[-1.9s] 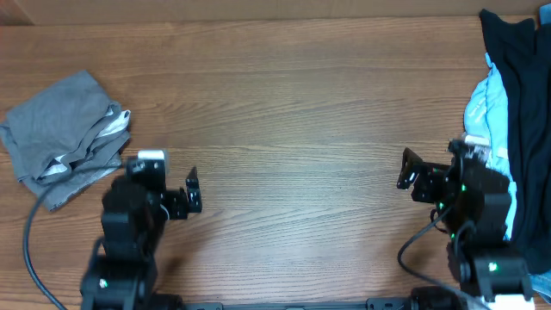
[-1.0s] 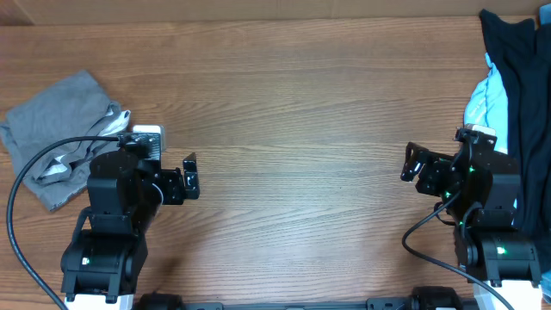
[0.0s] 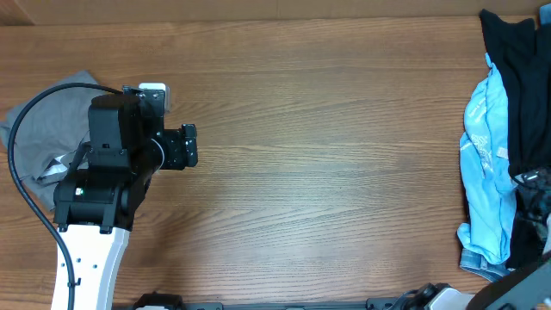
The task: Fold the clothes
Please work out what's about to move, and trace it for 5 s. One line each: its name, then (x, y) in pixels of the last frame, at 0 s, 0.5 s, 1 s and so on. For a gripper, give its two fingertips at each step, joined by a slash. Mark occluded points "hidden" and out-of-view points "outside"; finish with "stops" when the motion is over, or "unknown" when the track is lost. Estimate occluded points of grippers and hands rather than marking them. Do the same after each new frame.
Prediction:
black shorts with patterned waistband: (536, 164) (536, 164) (536, 164) (536, 164) (405, 105) (347, 126) (347, 126) (349, 125) (366, 117) (403, 107) (426, 103)
robot's right gripper: (527, 183)/(547, 219) outside (547, 200)/outside outside (371, 62)/(374, 61) (420, 128)/(447, 133) (396, 165)/(419, 171) (404, 172)/(428, 179) (423, 140)/(423, 140) (467, 38)/(467, 38) (492, 24)/(492, 24)

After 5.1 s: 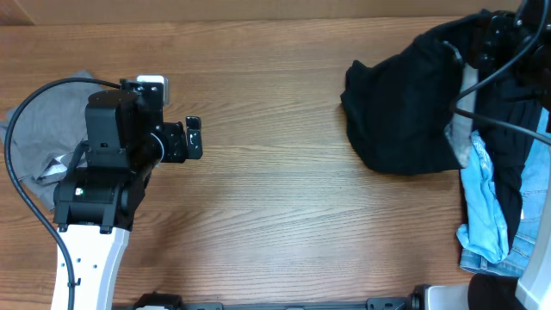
black shorts with patterned waistband: (417, 105) (284, 59) (258, 84) (258, 84) (245, 75) (191, 74) (215, 63) (215, 65) (331, 50) (317, 67) (320, 86)
robot's left gripper: (148, 121)/(198, 122) (149, 121)/(199, 122) (150, 120)/(199, 121) (189, 103)/(218, 100) (220, 13)/(220, 13) outside outside outside outside outside (212, 60)/(221, 61)
robot's right gripper: (473, 27)/(473, 27) outside (424, 36)/(433, 39) (452, 75)/(465, 78) (452, 75)/(465, 78) (331, 103)/(351, 94) (299, 71)/(322, 65) (293, 76)/(314, 72) outside outside outside

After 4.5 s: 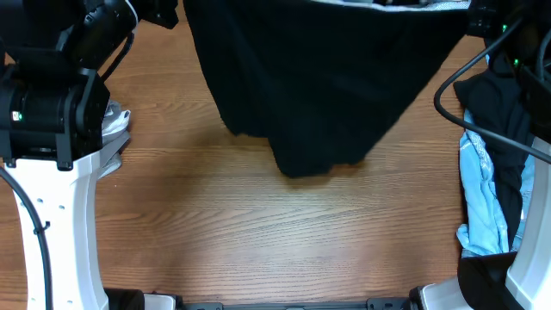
black shorts with patterned waistband: (317, 67) (320, 86) (323, 106) (325, 125) (322, 119) (320, 119) (321, 119) (322, 119) (317, 109) (288, 59) (301, 83)
robot's left gripper: outside (212, 60)/(221, 61) (206, 73)/(228, 76) (326, 103)/(341, 114) (348, 138)/(360, 150) (340, 145)/(351, 156) (348, 150)/(363, 165) (355, 148)/(373, 155) (334, 143)/(334, 143) outside outside
robot's right gripper: outside outside (404, 61)/(431, 60) (416, 112)/(437, 120) (386, 141)/(403, 149) (390, 131)/(390, 132) (398, 137)/(398, 137) (399, 138)/(399, 138) (400, 136)/(400, 136) (451, 39)/(451, 39) outside

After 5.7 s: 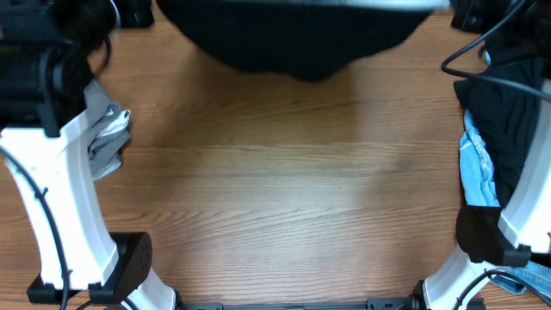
black shorts with patterned waistband: (297, 28) (308, 108) (312, 145) (312, 145) (310, 145) (310, 146) (310, 147) (304, 144) (295, 139) stops
robot's left gripper: outside (212, 111)/(212, 111) (215, 188)/(239, 186) (230, 162)/(242, 160) (223, 189)/(249, 186) (222, 177)/(248, 173) (223, 107)/(250, 103) (244, 143)/(244, 143) (207, 77)/(211, 76) (268, 117)/(269, 117) (361, 168)/(362, 168)
robot's right gripper: (452, 3)/(452, 3) (427, 120)/(427, 120) (412, 173)/(433, 177) (416, 164)/(416, 164) (403, 212)/(404, 212) (400, 228)/(404, 230) (412, 177)/(421, 182) (418, 169)/(428, 174) (413, 152)/(428, 159) (398, 114)/(423, 124) (437, 126)/(461, 143)

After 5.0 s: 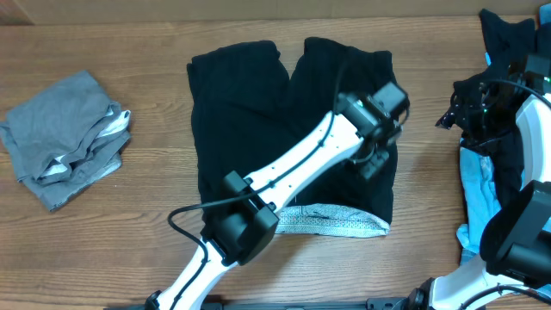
black shorts with patterned waistband: (294, 139) (294, 139) (293, 139) (290, 139) (287, 138) (275, 136) (261, 133) (247, 131) (243, 132) (241, 133) (244, 139)
robot's left gripper: (361, 168)/(362, 168) (337, 226)/(348, 233) (305, 183)/(310, 184) (204, 211)/(234, 202) (207, 222)/(207, 222) (128, 136)/(151, 122) (238, 222)/(270, 211) (234, 249)/(266, 232) (242, 246)/(266, 226) (227, 249)/(227, 249) (213, 247)/(213, 247)
robot's right gripper: (437, 126)/(461, 143) (436, 130)/(460, 148) (436, 130)/(461, 148) (436, 130)/(461, 149) (436, 131)/(461, 149) (430, 128)/(454, 146) (379, 105)/(406, 115) (367, 105)/(391, 115) (366, 111)/(390, 122) (366, 114)/(390, 125) (362, 128)/(378, 135)

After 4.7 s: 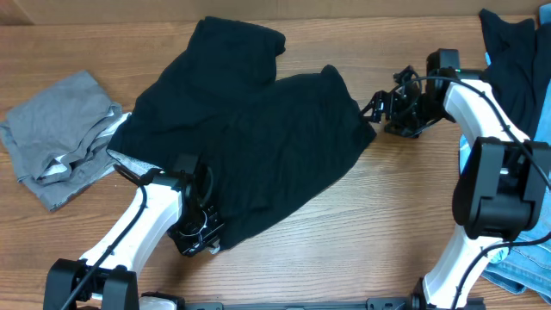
black shorts with patterned waistband: (241, 134) (246, 142) (252, 149) (254, 152) (254, 152) (273, 145) (307, 134) (315, 135) (315, 135) (314, 137) (312, 139)
robot's left gripper: (214, 247)/(214, 247) (208, 249)/(208, 249) (187, 255)/(188, 255) (151, 244)/(151, 244) (142, 203)/(142, 203) (140, 200)/(140, 199) (136, 189)/(137, 188) (196, 191)/(215, 190) (210, 198)/(232, 200) (221, 226)/(227, 227) (219, 217)/(219, 217)
robot's right gripper: (360, 118)/(384, 129) (362, 131)/(377, 137) (377, 175)/(377, 176) (397, 157)/(408, 161) (305, 64)/(305, 64) (290, 82)/(291, 82) (376, 92)/(380, 93) (447, 99)/(474, 112) (422, 180)/(444, 197) (418, 184)/(438, 202) (418, 207)/(439, 225)

